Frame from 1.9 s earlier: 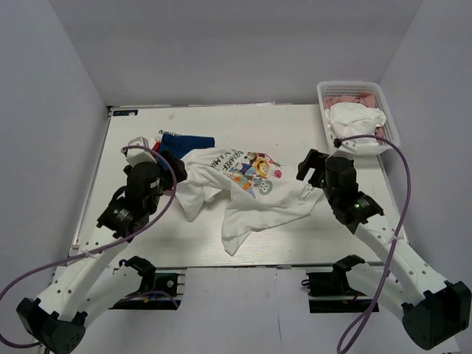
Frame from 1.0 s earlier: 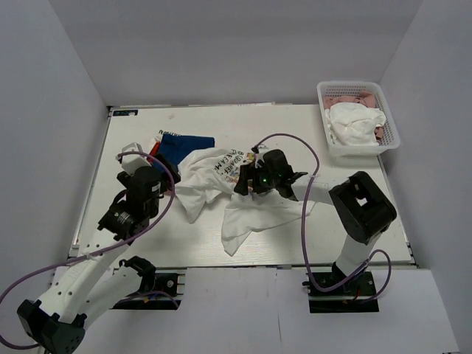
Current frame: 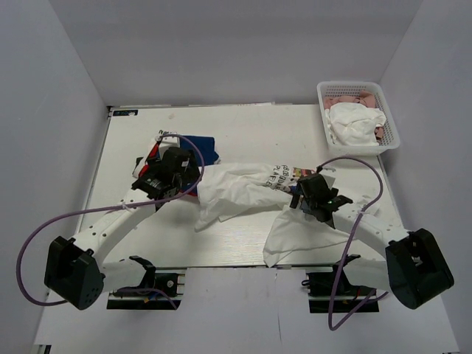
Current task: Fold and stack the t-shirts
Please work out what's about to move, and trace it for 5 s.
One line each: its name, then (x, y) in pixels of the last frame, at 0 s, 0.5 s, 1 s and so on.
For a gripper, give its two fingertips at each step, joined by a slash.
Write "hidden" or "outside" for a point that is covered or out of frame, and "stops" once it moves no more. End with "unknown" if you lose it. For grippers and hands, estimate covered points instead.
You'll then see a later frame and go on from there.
white t-shirt with cartoon print: (289, 206) (299, 210) (304, 212) (304, 212) (304, 212) (290, 206) (258, 184) (256, 182) (256, 182) (262, 176) (251, 166)
stack of folded blue, red and white shirts: (177, 164) (177, 163) (171, 156) (153, 137) (140, 124) stops
robot's left gripper: (170, 176)/(194, 171) (182, 171)/(205, 170) (177, 172)/(199, 169) (156, 148)/(176, 145) (146, 130)/(167, 126) (177, 155)/(195, 147) (173, 190)/(191, 178) (185, 229)/(203, 221) (197, 227)/(197, 227) (193, 204)/(193, 204) (184, 145)/(184, 145)
robot's right gripper: (296, 202)/(318, 208) (319, 203)/(341, 214) (301, 190)/(323, 196) (301, 185)/(323, 191) (303, 186)/(325, 191) (299, 197)/(318, 203) (258, 163)/(277, 168) (283, 173)/(305, 178) (266, 216)/(286, 212) (266, 223)/(267, 222) (293, 149)/(293, 149)

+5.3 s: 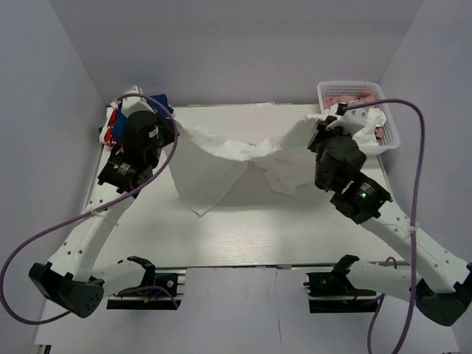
white t-shirt with cartoon print: (242, 161) (269, 139) (261, 166) (240, 201) (243, 195) stops
robot's left gripper: (171, 121)/(171, 121) (111, 92)/(111, 92) (100, 70)/(100, 70) (160, 137)/(177, 128) (160, 142)/(180, 131) (161, 183)/(181, 172) (164, 183)/(183, 172) (160, 182)/(179, 169) (146, 244)/(161, 223) (156, 239)/(157, 237) (157, 234)/(157, 234)
robot's right gripper: (323, 121)/(323, 121) (443, 65)/(443, 65) (433, 41)/(433, 41) (293, 98)/(302, 96) (279, 128)/(301, 124) (284, 172)/(306, 173) (285, 168)/(306, 171) (289, 165)/(310, 167) (291, 156)/(313, 162) (291, 159)/(313, 164) (272, 196)/(294, 194)

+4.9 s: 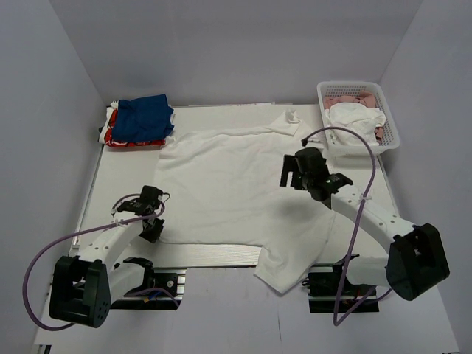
white t-shirt with cartoon print: (246, 192) (246, 192) (246, 190) (249, 185) (249, 177) (247, 170) stops
robot's left gripper: (157, 236)/(157, 236) (157, 231)/(157, 231) (157, 229)/(157, 229) (157, 223)/(157, 223) (161, 196)/(161, 196) (156, 183)/(163, 173) (150, 183)/(163, 165) (159, 191)/(173, 174) stops
robot's right gripper: (283, 178)/(305, 180) (258, 251)/(277, 236) (278, 286)/(291, 275) (288, 248)/(288, 248) (291, 185)/(291, 185) (282, 161)/(295, 160) (274, 175)/(295, 175) (257, 168)/(277, 169) (266, 135)/(286, 136) (270, 161)/(289, 161) (272, 141)/(292, 145)

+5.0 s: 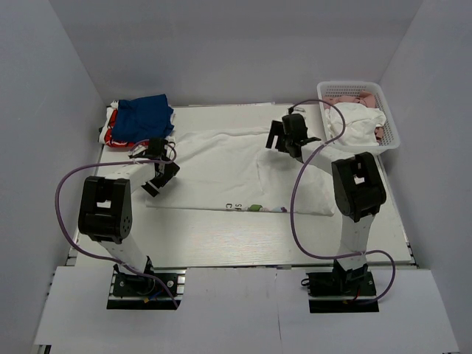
white t-shirt with cartoon print: (247, 170) (247, 170) (247, 171) (245, 190) (243, 195) (243, 195) (243, 195) (243, 195) (243, 195) (244, 198) (244, 205)
robot's left gripper: (157, 192)/(172, 176) (156, 193)/(171, 178) (156, 195)/(171, 180) (154, 222)/(171, 205) (150, 185)/(166, 167) (152, 164)/(167, 152) (160, 156)/(160, 156) (159, 160)/(159, 160) (157, 154)/(157, 154) (154, 157)/(154, 157) (147, 172)/(147, 172)
robot's right gripper: (270, 143)/(289, 147) (290, 148)/(311, 151) (287, 190)/(308, 196) (296, 216)/(316, 225) (295, 177)/(317, 185) (293, 143)/(315, 150) (290, 143)/(311, 149) (283, 130)/(300, 135) (293, 133)/(293, 133) (309, 140)/(309, 140) (326, 166)/(326, 166)

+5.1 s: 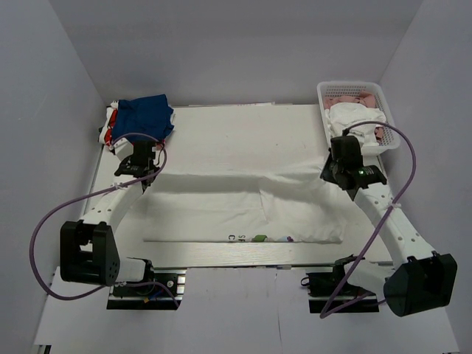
white t-shirt with cartoon print: (244, 206) (244, 208) (244, 209) (244, 209) (244, 208) (241, 201) (239, 197) (237, 196) (240, 192) (247, 184) (252, 184)
robot's left gripper: (146, 174)/(146, 174) (145, 186)/(145, 186) (140, 207)/(151, 196) (144, 188)/(159, 170) (161, 194)/(177, 178) (157, 207)/(173, 191) (164, 219)/(184, 206) (187, 222)/(205, 218) (205, 232)/(219, 232) (247, 232)/(262, 232) (243, 218)/(268, 222)
robot's right gripper: (327, 173)/(327, 173) (321, 221)/(321, 221) (311, 220)/(333, 229) (302, 181)/(324, 188) (287, 180)/(306, 187) (276, 154)/(293, 162) (259, 134)/(276, 139) (278, 150)/(299, 155) (270, 146)/(289, 151) (250, 118)/(265, 125) (252, 110)/(270, 113)

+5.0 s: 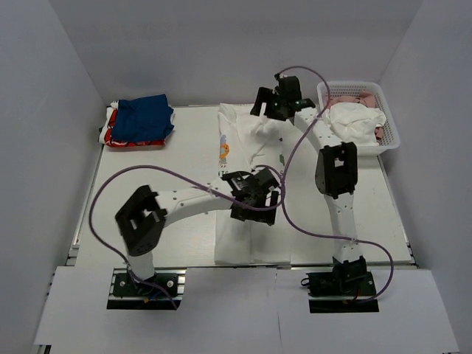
white t-shirt with cartoon print: (252, 184) (252, 184) (252, 184) (252, 184) (252, 184) (252, 170) (252, 159) (252, 151) stops
robot's left gripper: (245, 219)/(270, 223) (199, 239)/(223, 241) (218, 253)/(233, 255) (219, 266)/(231, 267) (225, 265)/(225, 265) (231, 221)/(231, 221) (224, 174)/(224, 174) (224, 155)/(224, 155) (211, 150)/(232, 148) (194, 184)/(216, 180) (192, 191)/(214, 186)
robot's right gripper: (251, 113)/(268, 116) (277, 176)/(298, 178) (278, 235)/(299, 235) (278, 255)/(298, 256) (285, 258)/(285, 258) (282, 208)/(282, 208) (280, 165)/(280, 165) (279, 149)/(279, 149) (265, 146)/(284, 149) (235, 162)/(251, 160) (228, 120)/(244, 122)

